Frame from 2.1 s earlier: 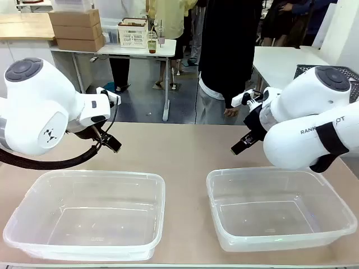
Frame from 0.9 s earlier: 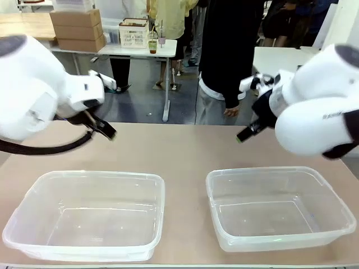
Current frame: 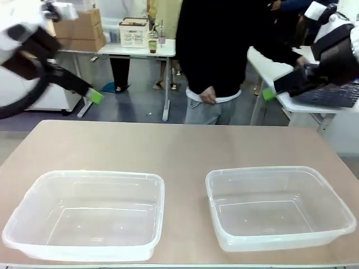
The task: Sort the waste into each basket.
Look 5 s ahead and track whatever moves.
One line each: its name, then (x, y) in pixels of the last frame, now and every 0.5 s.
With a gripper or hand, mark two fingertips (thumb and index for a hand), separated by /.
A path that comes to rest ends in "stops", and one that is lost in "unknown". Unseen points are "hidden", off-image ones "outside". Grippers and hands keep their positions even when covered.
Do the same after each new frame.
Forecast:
dark gray perforated basket: (324, 87) (298, 120) (295, 142) stops
crushed red can: hidden (298, 117) (288, 142) (288, 142) (290, 138) (292, 134) hidden hidden hidden hidden hidden
crushed red can: hidden (320, 127) (312, 155) (312, 155) (312, 146) (313, 137) hidden (307, 149) hidden hidden hidden
crushed black Pepsi can: hidden (294, 104) (289, 127) (289, 127) (290, 126) (292, 125) hidden hidden (298, 146) hidden hidden
large clear plastic bottle: hidden (287, 115) (286, 141) (286, 141) (286, 141) (286, 141) hidden hidden hidden hidden (286, 141)
hand on the left: (214, 99)/(214, 104) (197, 98)/(199, 105) (200, 110)/(199, 119) (228, 101)/(224, 107) (262, 114)/(261, 123) (289, 130)/(293, 141) outside outside outside outside (296, 138)/(300, 149)
hand on the right: (299, 67)/(306, 72) (290, 95)/(298, 96) (305, 93)/(315, 105) (305, 93)/(315, 105) (306, 108)/(323, 120) (307, 123)/(331, 134) outside outside outside outside (298, 141)/(307, 147)
robot's left gripper: (98, 100)/(80, 90) (10, 43)/(18, 64) (26, 56)/(31, 73) outside outside outside (19, 186)/(6, 182) (27, 171)/(7, 167) (40, 166)/(14, 159) (54, 184)/(30, 176) (44, 189)/(41, 188)
robot's right gripper: (290, 94)/(267, 95) outside outside (258, 97)/(229, 81) (177, 166)/(136, 170) (173, 180)/(132, 184) (183, 201)/(146, 198) (183, 207)/(147, 204) (180, 211)/(145, 205) (181, 211)/(146, 205) (163, 213)/(161, 213)

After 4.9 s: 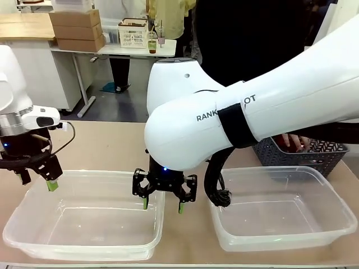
clear plastic bin: (90, 215) (90, 215) (87, 214) (87, 202) (105, 178) (104, 184) (141, 171) (170, 167) stops
crushed red can: hidden (282, 136) (287, 134) (269, 124) (275, 136) (279, 143) (278, 142) (284, 142) hidden hidden hidden
crushed black Pepsi can: hidden hidden hidden (277, 123) hidden hidden hidden hidden hidden (292, 138) hidden
hand on the left: (296, 138)/(300, 149) outside (291, 138)/(282, 146) (280, 116)/(273, 119) (283, 126)/(284, 138) (282, 124)/(286, 133) (282, 124)/(285, 138) outside outside (249, 91)/(247, 106) (233, 94)/(230, 110)
hand on the right: (298, 141)/(307, 147) outside outside (283, 121)/(290, 133) (273, 110)/(284, 126) (270, 108)/(278, 123) (271, 112)/(279, 126) (279, 122)/(282, 134) (280, 129)/(294, 137) (281, 134)/(301, 139) outside
robot's left gripper: (47, 190)/(38, 188) (43, 188)/(42, 188) (46, 188)/(44, 187) (43, 177)/(41, 177) (54, 155)/(51, 155) (53, 161)/(51, 161) (88, 146)/(86, 146) (115, 140)/(113, 140) (120, 140)/(118, 140) stops
robot's right gripper: (176, 212)/(149, 208) (170, 216)/(154, 213) (162, 214)/(158, 213) (163, 202)/(159, 201) (190, 178)/(186, 178) (184, 180)/(180, 180) (219, 168)/(215, 168) (244, 170)/(240, 170) (242, 167)/(239, 166) stops

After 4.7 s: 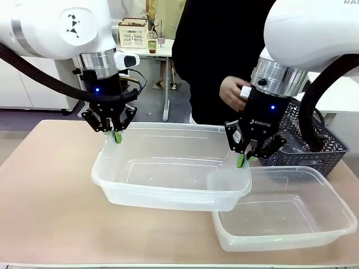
clear plastic bin: (173, 166) (173, 166) (173, 166) (173, 166) (173, 166) (173, 166) (173, 166) (173, 166) (173, 166) (173, 166) (173, 152)
crushed red can: hidden hidden (176, 165) (171, 170) (162, 174) (150, 178) (141, 183) (141, 183) (140, 183) (140, 183) (143, 168)
crushed red can: hidden hidden hidden (248, 90) (223, 129) (199, 169) (199, 169) (200, 169) (202, 169) (203, 169) (200, 154)
crushed black Pepsi can: hidden hidden hidden hidden hidden hidden (213, 77) (195, 108) (178, 138) (161, 169) (162, 156)
hand on the left: (250, 85)/(249, 101) (221, 100)/(217, 115) (191, 116)/(184, 128) (240, 85)/(236, 103) (236, 87)/(235, 100) (224, 89)/(223, 98) (222, 65)/(220, 91) (210, 71)/(208, 95) (199, 77)/(196, 99) (187, 82)/(184, 103) (148, 89)/(149, 117)
hand on the right: outside outside (279, 122)/(281, 132) (256, 88)/(263, 102) (266, 101)/(270, 114) (282, 122)/(281, 132) outside outside outside outside (233, 87)/(219, 114)
robot's left gripper: (119, 141)/(117, 141) (119, 141)/(117, 141) (119, 141)/(117, 141) (119, 141)/(117, 141) (119, 141)/(117, 141) (119, 141)/(117, 141) (119, 141)/(117, 141) (119, 141)/(117, 141) (119, 141)/(117, 141) (119, 141)/(117, 141) (122, 134)/(120, 134)
robot's right gripper: (243, 168)/(240, 167) (243, 168)/(240, 167) (243, 168)/(240, 167) (243, 168)/(240, 167) (243, 168)/(240, 167) (243, 168)/(240, 167) (243, 168)/(240, 167) (243, 168)/(240, 167) (243, 168)/(240, 167) (243, 168)/(240, 167) (239, 158)/(236, 157)

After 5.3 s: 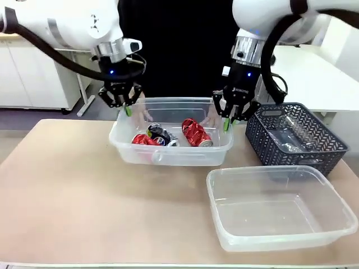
clear plastic bin: (172, 132) (175, 132) (174, 131) (176, 131) (178, 131) (179, 132) (179, 131) (179, 126) (179, 117) (122, 99) (48, 129)
crushed red can: (147, 147) (149, 146) (148, 146) (150, 146) (152, 146) (154, 146) (154, 146) (155, 139) (157, 128) (132, 109) (39, 137)
crushed red can: (196, 133) (197, 134) (196, 133) (197, 133) (199, 133) (200, 133) (199, 133) (199, 128) (197, 119) (116, 93) (58, 118)
crushed black Pepsi can: (163, 136) (164, 137) (162, 136) (164, 135) (166, 135) (167, 135) (167, 135) (167, 129) (167, 119) (124, 95) (63, 123)
hand on the left: (139, 94)/(144, 122) (140, 100)/(147, 124) (140, 99)/(146, 123) (140, 99)/(147, 124) (140, 98)/(148, 124) (139, 97)/(148, 123) (139, 96)/(148, 123) (139, 92)/(147, 119) (140, 85)/(145, 111) (90, 67)/(91, 94) (33, 113)/(25, 111)
hand on the right: (215, 96)/(203, 123) (214, 98)/(201, 124) (214, 96)/(200, 123) (215, 97)/(202, 123) (216, 98)/(203, 124) (216, 99)/(204, 124) (216, 99)/(203, 124) (215, 95)/(204, 120) (213, 89)/(205, 113) (155, 86)/(147, 123) outside
robot's left gripper: (129, 117)/(128, 117) (132, 113)/(130, 113) (131, 114)/(130, 114) (134, 113)/(127, 114) (138, 98)/(121, 100) (144, 78)/(119, 86) (142, 80)/(116, 87) (144, 74)/(118, 82) (108, 58)/(76, 71) (125, 67)/(94, 79) (232, 162)/(192, 163)
robot's right gripper: (229, 132)/(226, 131) (229, 133)/(227, 132) (229, 131)/(226, 131) (241, 130)/(219, 125) (247, 110)/(221, 96) (246, 99)/(223, 83) (245, 101)/(222, 85) (255, 99)/(234, 78) outside/(357, 73) (358, 119)/(339, 89) outside

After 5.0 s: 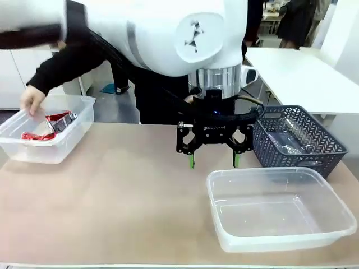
clear plastic bin: (277, 208) (277, 208) (277, 208) (277, 208) (278, 208) (278, 207) (277, 205) (269, 195) (250, 181) (204, 161) (193, 157)
crushed red can: (39, 137) (48, 144) stops
crushed black Pepsi can: (63, 123) (71, 128) stops
large clear plastic bottle: (286, 141) (286, 141) (286, 141) (286, 141) (288, 142) (291, 143) (293, 144) hidden hidden hidden (290, 140)
hand on the left: (33, 113)/(25, 111) (24, 99)/(26, 110) outside (292, 114)/(291, 129) (297, 124)/(291, 138) (302, 133)/(291, 146) (306, 140)/(293, 152) (308, 139)/(298, 148) (301, 133)/(296, 141) (278, 116)/(277, 129) outside
hand on the right: outside outside outside (292, 119)/(306, 133) (289, 117)/(306, 133) (286, 114)/(307, 133) (284, 111)/(306, 132) (282, 106)/(300, 125) (281, 102)/(296, 120) outside (283, 145)/(298, 152)
robot's left gripper: (232, 162)/(192, 163) (221, 140)/(182, 143) (229, 196)/(194, 197) (238, 198)/(204, 200) (234, 204)/(209, 206) (223, 208)/(215, 208) (217, 207)/(215, 208) (217, 194)/(215, 194) (175, 172)/(172, 173) (127, 154)/(125, 154) (126, 155)/(124, 156)
robot's right gripper: outside outside (352, 193)/(322, 188) outside/(333, 201) (341, 210)/(339, 210) (345, 208)/(334, 208) (341, 206)/(338, 206) outside (335, 197)/(331, 197) (268, 158)/(265, 157) (263, 156)/(260, 155)

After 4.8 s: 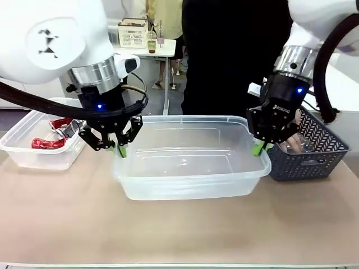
large clear plastic bottle: (291, 141) (288, 138) (237, 100) (197, 82) (201, 144) (201, 163) (200, 169) stops
small plastic bottle with blue cap: (300, 141) (297, 139) hidden hidden (294, 119) (251, 122) (209, 129) (212, 150) (213, 154) stops
clear plastic cup: hidden hidden hidden hidden hidden hidden hidden hidden (177, 108) (158, 146) (152, 149)
hand on the left: outside outside outside (199, 62)/(187, 74) (208, 109)/(210, 124) (217, 120)/(217, 134) (225, 111)/(221, 124) (215, 63)/(223, 79) (187, 71)/(184, 89) (172, 88)/(161, 101) (146, 82)/(152, 104)
hand on the right: (283, 145)/(298, 152) outside outside outside outside outside (285, 147)/(294, 151) outside (238, 83)/(240, 100) (225, 87)/(224, 96) (211, 89)/(208, 103)

